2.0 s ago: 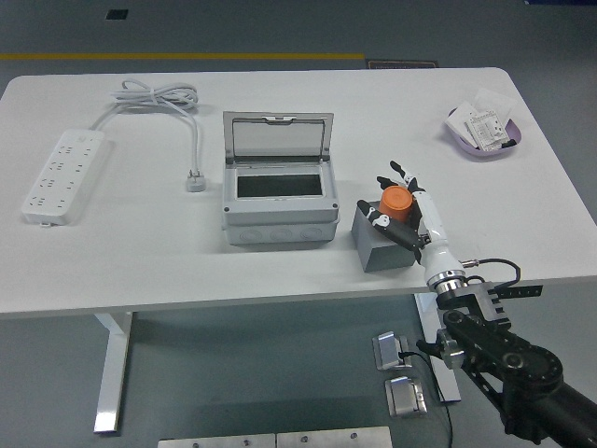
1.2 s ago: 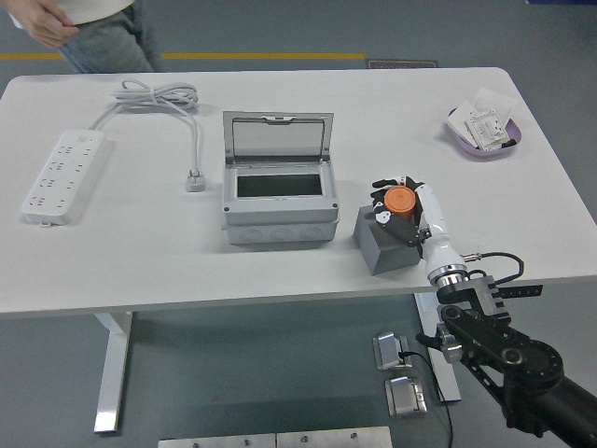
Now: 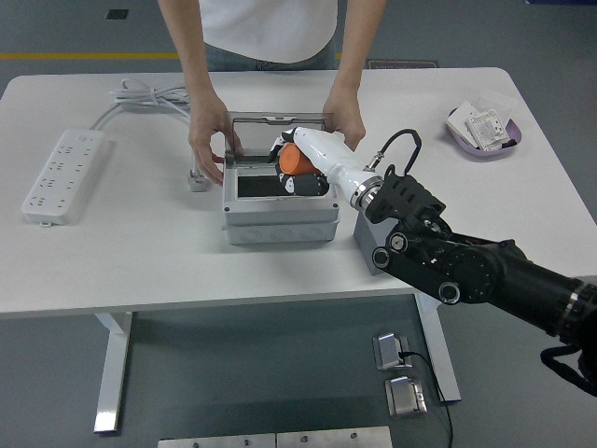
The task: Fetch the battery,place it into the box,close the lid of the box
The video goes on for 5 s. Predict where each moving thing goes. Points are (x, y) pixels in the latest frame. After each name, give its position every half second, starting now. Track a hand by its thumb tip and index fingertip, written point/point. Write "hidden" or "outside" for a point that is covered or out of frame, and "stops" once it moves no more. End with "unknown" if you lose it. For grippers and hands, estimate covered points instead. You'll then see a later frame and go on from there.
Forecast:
orange cylindrical battery: (303, 164) (283, 169) (293, 171) (290, 175) (277, 191) hidden hidden hidden hidden hidden hidden
tinted transparent lid: (278, 137) (278, 137) (278, 137) (278, 137) (278, 137) (278, 137) (278, 142) (277, 163) (276, 184) stops
black and white robot hand: (283, 177)/(271, 158) (261, 182)/(249, 168) (271, 181)/(261, 165) (258, 169)/(257, 139) (243, 142)/(257, 110) (248, 103)/(265, 71) (259, 117)/(277, 88) (252, 164)/(264, 133) (255, 189)/(265, 154) (278, 185)/(289, 150) (322, 152)/(336, 116)
human hand on the left: (239, 151)/(223, 161) (240, 152)/(223, 160) (239, 152)/(224, 156) (240, 152)/(224, 155) (240, 153)/(224, 155) (241, 153)/(224, 155) (239, 149)/(224, 155) (238, 147)/(224, 155) (216, 117)/(201, 135) (181, 63)/(168, 105) outside

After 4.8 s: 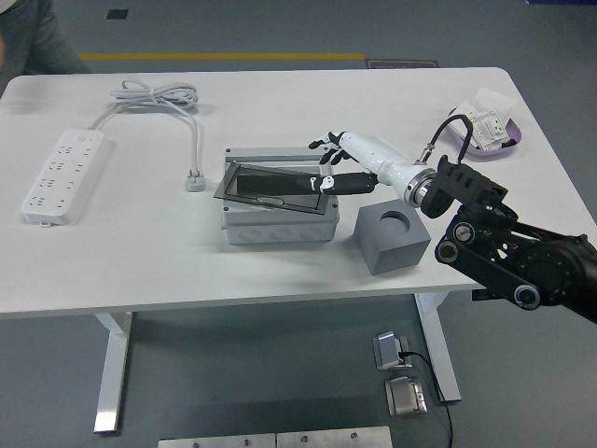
black and white robot hand: (298, 182)/(311, 147) (358, 107)/(373, 70) (446, 143)/(443, 124) (466, 151)/(459, 145) (481, 149)/(471, 144) (531, 145)/(501, 141) (557, 145)/(510, 141) (555, 145)/(505, 141) (550, 144)/(501, 140) (545, 146)/(496, 143) (540, 149)/(492, 147)

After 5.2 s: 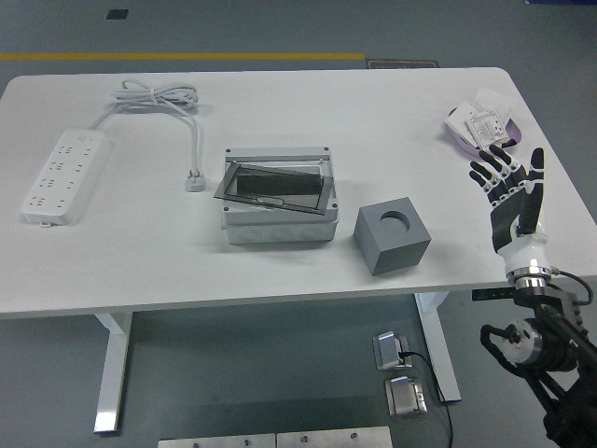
orange cylindrical battery: hidden hidden hidden (278, 194) (353, 206) (399, 212) stops
tinted transparent lid: (274, 188) (274, 188) (153, 125) (111, 115) (112, 102) (188, 114) (277, 144) (279, 140) stops
black and white robot hand: (538, 150)/(491, 147) (537, 148)/(491, 146) (537, 147)/(491, 146) (536, 148)/(490, 146) (533, 148)/(487, 147) (531, 149)/(486, 147) (522, 147)/(479, 146) (487, 146)/(449, 147) (438, 149)/(405, 151) (409, 158)/(387, 157) (385, 172)/(389, 156)
human hand on the left: outside (260, 152)/(257, 206) (122, 124)/(121, 137) (92, 116)/(96, 129) (92, 102)/(93, 117) (175, 105)/(174, 119) (275, 125)/(280, 134) (277, 121)/(281, 130) (278, 123)/(283, 131) (199, 60)/(184, 81) outside
human hand on the right: outside (229, 50)/(243, 56) (256, 186)/(316, 188) (250, 191)/(314, 190) (332, 201)/(376, 202) (365, 176)/(382, 186) (327, 138)/(338, 155) (326, 145)/(328, 161) (321, 152)/(325, 162) (320, 128)/(334, 141) (128, 67)/(146, 77)

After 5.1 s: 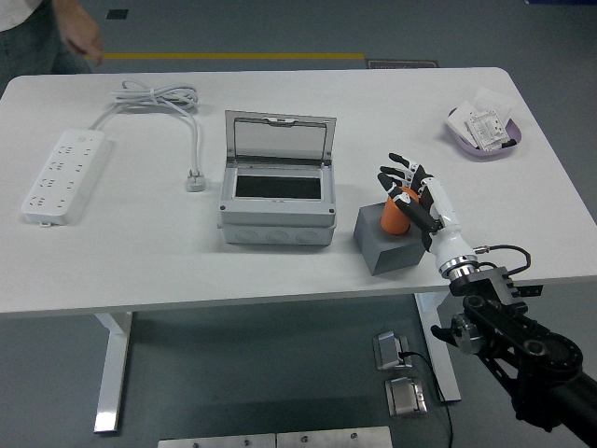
orange cylindrical battery: (398, 211) (398, 211) (398, 211) (398, 211) (398, 212) (396, 215) (395, 205) (368, 175) (324, 161) (301, 174) (293, 176)
black and white robot hand: (381, 175)/(390, 156) (368, 191)/(392, 153) (367, 193)/(391, 156) (368, 197)/(392, 161) (370, 198)/(387, 165) (378, 205)/(374, 179) (375, 192)/(368, 174) (341, 167)/(334, 152) (294, 160)/(286, 149) (274, 178)/(265, 170) (266, 183)/(258, 175)

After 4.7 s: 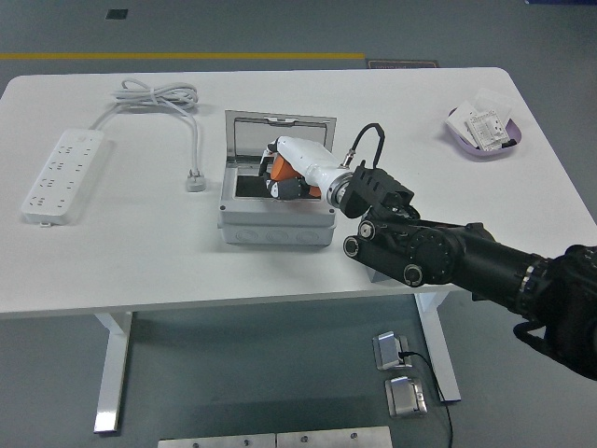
orange cylindrical battery: (296, 176) (292, 176) (292, 173) (292, 173) (292, 173) (294, 175) (296, 182) (282, 192) hidden hidden hidden
black and white robot hand: (268, 182)/(259, 175) (265, 183)/(257, 175) (264, 180)/(257, 171) (263, 178)/(254, 169) (262, 178)/(254, 168) (264, 180)/(254, 170) (257, 181)/(254, 153) (258, 174)/(265, 139) (262, 133)/(272, 99) (273, 97)/(285, 69) (280, 120)/(292, 96)
human hand on the left: outside outside (9, 45)/(1, 54) (80, 64)/(75, 72) (215, 127)/(199, 141) (240, 151)/(225, 157) stops
human hand on the right: outside outside outside (327, 11)/(333, 24) (318, 111)/(334, 127) (323, 148)/(334, 155) (325, 151)/(334, 149) (324, 152)/(335, 144) stops

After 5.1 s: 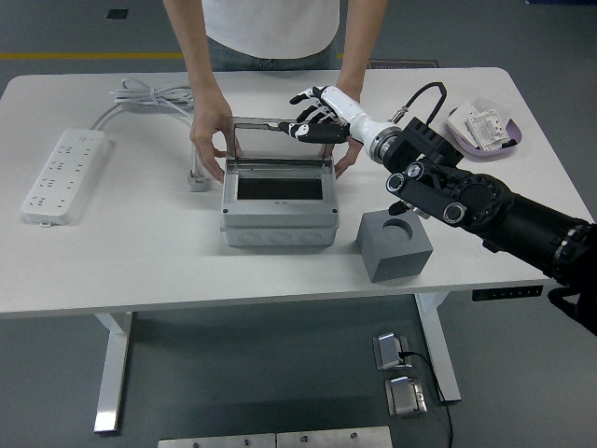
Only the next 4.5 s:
tinted transparent lid: (280, 142) (279, 155) (279, 186) stops
black and white robot hand: (280, 125)/(291, 102) (270, 148)/(285, 124) (268, 184)/(278, 157) (291, 175)/(296, 150) (347, 154)/(354, 129) (461, 119)/(461, 100) (542, 102)/(532, 88) (570, 102)/(554, 93) (578, 106)/(560, 97) (582, 105)/(564, 96)
human hand on the left: (240, 155)/(226, 155) (236, 149)/(225, 155) (224, 131)/(212, 141) (167, 37)/(159, 84) outside outside outside outside outside outside
human hand on the right: (322, 155)/(336, 142) (325, 147)/(336, 145) (324, 141)/(335, 138) (324, 133)/(336, 132) outside outside outside outside outside outside

